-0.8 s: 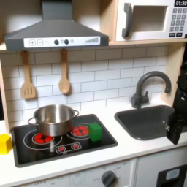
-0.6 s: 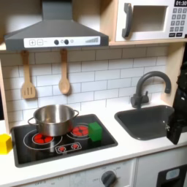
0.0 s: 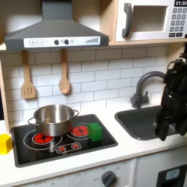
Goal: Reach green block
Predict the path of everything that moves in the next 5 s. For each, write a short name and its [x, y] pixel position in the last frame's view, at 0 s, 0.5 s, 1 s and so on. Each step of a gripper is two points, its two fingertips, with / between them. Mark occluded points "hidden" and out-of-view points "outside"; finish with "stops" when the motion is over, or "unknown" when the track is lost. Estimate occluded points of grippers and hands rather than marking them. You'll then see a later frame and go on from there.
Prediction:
gripper: [162, 136]/[177, 130] [148, 130]/[163, 125] [133, 125]/[148, 121] [122, 123]/[137, 118] [113, 119]/[128, 115] [106, 118]/[120, 114] [102, 117]/[116, 113] [98, 117]/[112, 113] [93, 119]/[107, 115] [91, 122]/[104, 118] [89, 124]/[102, 120]

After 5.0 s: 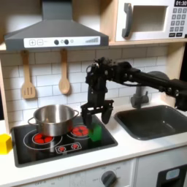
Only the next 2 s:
gripper: [89, 124]/[102, 120] [89, 124]/[102, 120] [90, 125]/[103, 121] [88, 128]/[102, 124] [88, 133]/[101, 130]

